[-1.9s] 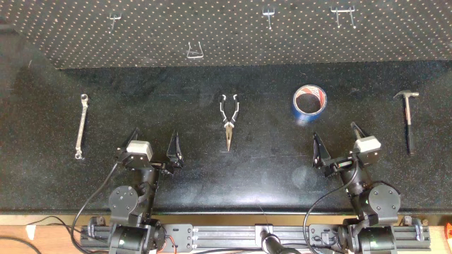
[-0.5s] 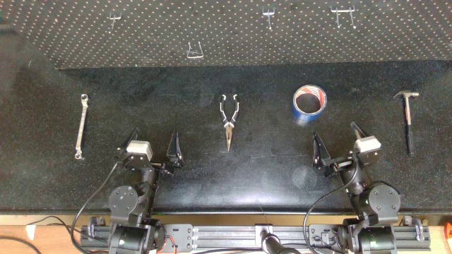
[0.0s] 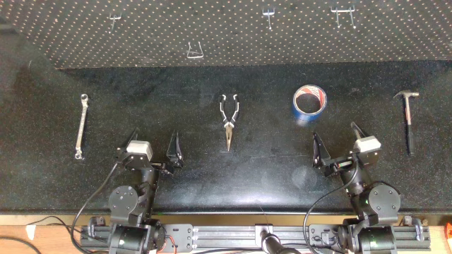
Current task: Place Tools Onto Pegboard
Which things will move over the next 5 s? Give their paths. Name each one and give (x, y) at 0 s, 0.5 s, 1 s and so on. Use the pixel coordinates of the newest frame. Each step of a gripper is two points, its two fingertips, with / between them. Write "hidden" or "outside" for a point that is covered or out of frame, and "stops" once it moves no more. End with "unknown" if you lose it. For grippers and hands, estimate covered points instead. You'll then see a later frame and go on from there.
silver wrench: (82, 127) (82, 127) (82, 127) (82, 127) (82, 127) (81, 121) (79, 88) (117, 73) (115, 68) (118, 65) (126, 44)
left gripper: (138, 128)/(176, 131) (138, 128)/(176, 131) (138, 128)/(176, 131) (130, 131)/(169, 133) (94, 140)/(132, 138) (68, 122)/(93, 122) (72, 96)/(86, 95) (115, 85)/(122, 84) (114, 80)/(121, 79) (117, 75)/(124, 75) (110, 97)/(142, 93)

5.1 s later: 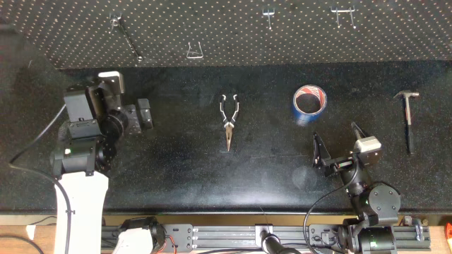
needle-nose pliers: (229, 121) (229, 121) (229, 121) (229, 121) (229, 121) (228, 120) (225, 118) (223, 116) (172, 62) (188, 38) (188, 44)
left gripper: (108, 101)/(145, 97) (213, 110)/(245, 108) (216, 106)/(244, 104) (217, 105)/(245, 104) (220, 106)/(241, 105) (220, 105)/(237, 104) (218, 103)/(235, 102) (217, 100)/(233, 100) (161, 54)/(177, 50) (178, 33)/(196, 30) (168, 52)/(200, 49)

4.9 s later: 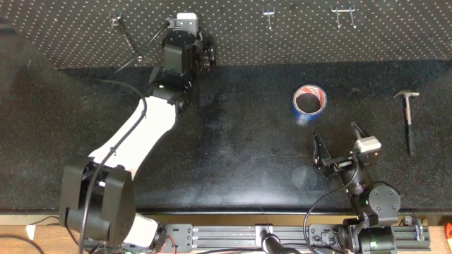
blue tape roll: (309, 103) (309, 103) (309, 103) (309, 103) (309, 103) (304, 86) (280, 21) (266, 28) (268, 26) stops
left gripper: (174, 40)/(206, 38) (143, 98)/(179, 92) (125, 132)/(164, 126) stops
right gripper: (314, 132)/(352, 122) (314, 132)/(352, 122) (314, 132)/(352, 122) (308, 121)/(347, 110) (280, 92)/(309, 88) (286, 88)/(294, 87) (263, 31)/(272, 28) (249, 40)/(260, 36) (266, 55)/(291, 49) (345, 99)/(371, 95) (392, 126)/(419, 124)

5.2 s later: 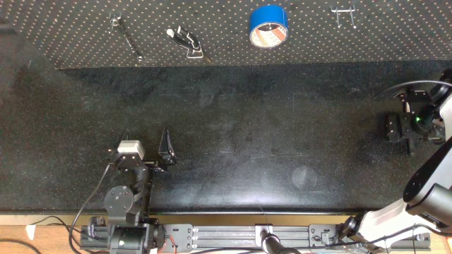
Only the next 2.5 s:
small claw hammer: (408, 119) (405, 117) (386, 93) (360, 61) (342, 38) (341, 32)
right gripper: (391, 126)/(419, 125) (399, 123)/(410, 123) (382, 103)/(389, 103) (355, 77)/(363, 77) (335, 70)/(349, 69) (326, 103)/(358, 96)

